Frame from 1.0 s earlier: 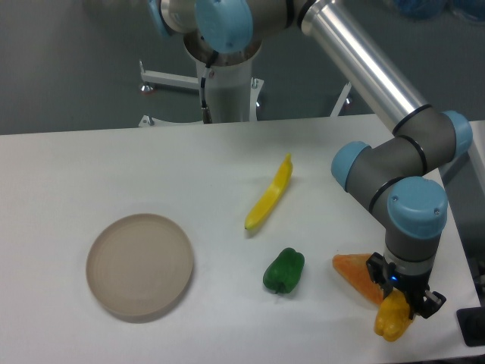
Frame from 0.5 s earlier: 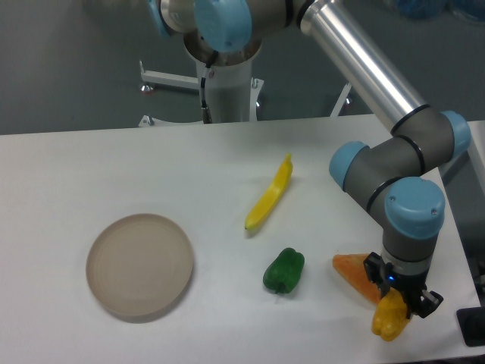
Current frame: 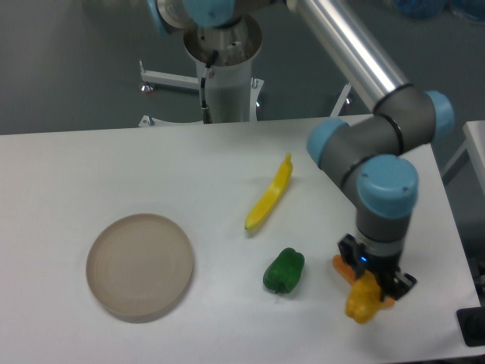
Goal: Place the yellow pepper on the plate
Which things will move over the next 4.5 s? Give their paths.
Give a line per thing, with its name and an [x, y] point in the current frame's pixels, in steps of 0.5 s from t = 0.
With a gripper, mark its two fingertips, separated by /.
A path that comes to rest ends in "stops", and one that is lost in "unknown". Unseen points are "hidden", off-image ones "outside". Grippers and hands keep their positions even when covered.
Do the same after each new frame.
yellow pepper: [365, 298] [325, 265] [269, 250] [216, 244] [170, 247] [133, 249] stops
gripper: [390, 300]/[369, 284] [342, 262]/[322, 247] [289, 242]/[270, 229] [214, 239]/[195, 227] [164, 242]/[147, 230] [145, 244]/[130, 231] [141, 245]/[127, 232] [144, 251]/[120, 228] [157, 251]/[128, 226] [227, 255]/[196, 229]

